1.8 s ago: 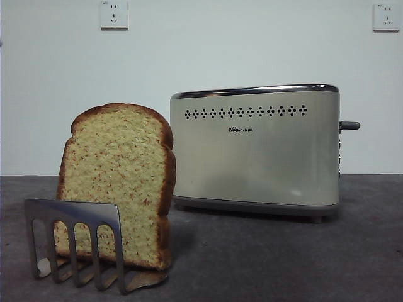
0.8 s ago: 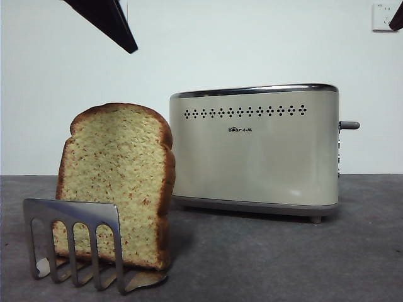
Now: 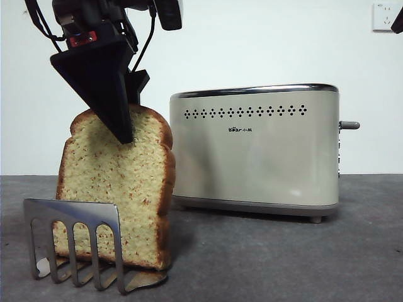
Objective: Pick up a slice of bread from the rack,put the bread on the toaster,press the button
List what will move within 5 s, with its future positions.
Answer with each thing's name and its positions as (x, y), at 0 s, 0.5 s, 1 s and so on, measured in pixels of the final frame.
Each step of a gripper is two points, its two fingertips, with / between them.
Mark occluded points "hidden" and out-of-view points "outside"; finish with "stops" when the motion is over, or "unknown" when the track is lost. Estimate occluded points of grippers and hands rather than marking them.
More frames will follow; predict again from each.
slice of bread: (115, 186) (112, 160) (125, 64) (197, 8) (233, 33) (244, 65) (250, 88) (245, 90) stops
left gripper: (127, 142)/(138, 132) (126, 119)/(131, 114) (127, 21)/(132, 19) outside (236, 11)/(239, 10) (246, 46)/(248, 45) (253, 70)/(255, 68) (256, 68)/(254, 67) outside outside outside
right gripper: (395, 32)/(392, 29) (395, 33)/(392, 30) (394, 42)/(391, 39) (394, 44)/(391, 41) (396, 47)/(393, 44) (397, 48)/(394, 45) (400, 50)/(397, 47) (402, 51)/(400, 48) (392, 56)/(390, 53) (366, 80)/(364, 77) (354, 114)/(352, 111)

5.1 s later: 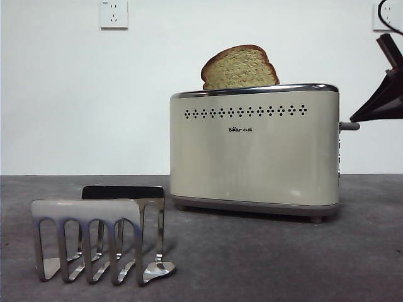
slice of bread: (244, 90) (244, 102) (246, 121) (248, 125) (248, 125) (248, 125) (249, 123) (254, 111) stops
grey toaster lever: (349, 126) (349, 137) (349, 157) (349, 164) (349, 164) (349, 164) (349, 160) (349, 138) stops
right gripper: (352, 121)/(350, 119) (348, 133)/(346, 130) (347, 152)/(345, 149) (346, 159)/(344, 156) (347, 159)/(345, 156) (347, 159)/(345, 156) (348, 152)/(346, 150) (353, 105)/(351, 103) outside outside outside

